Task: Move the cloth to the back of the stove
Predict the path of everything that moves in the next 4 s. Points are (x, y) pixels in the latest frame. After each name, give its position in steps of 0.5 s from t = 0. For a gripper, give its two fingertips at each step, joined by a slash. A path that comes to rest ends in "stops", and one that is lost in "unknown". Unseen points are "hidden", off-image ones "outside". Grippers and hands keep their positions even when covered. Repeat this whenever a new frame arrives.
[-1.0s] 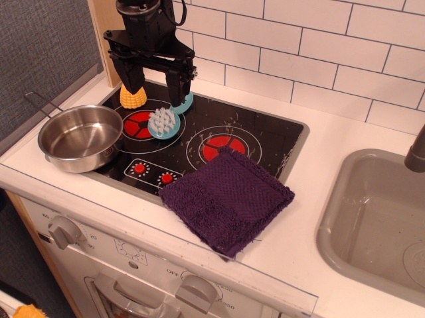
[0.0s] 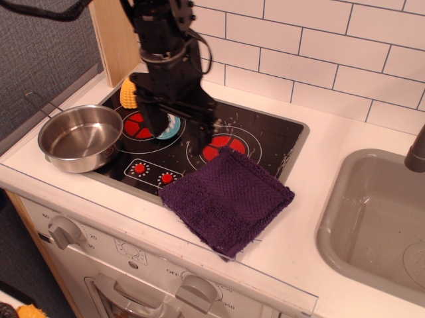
purple cloth: (227, 201) (228, 201) (233, 200) (255, 170) (269, 150) (275, 139) stops
black robot gripper: (157, 136)/(198, 154) (185, 172)/(224, 197) (202, 177)/(240, 204) (228, 147)/(265, 170) (239, 131)/(279, 150) (242, 125)/(285, 139) (241, 125)/(282, 138) (241, 103)/(284, 115) (234, 105)/(278, 121)

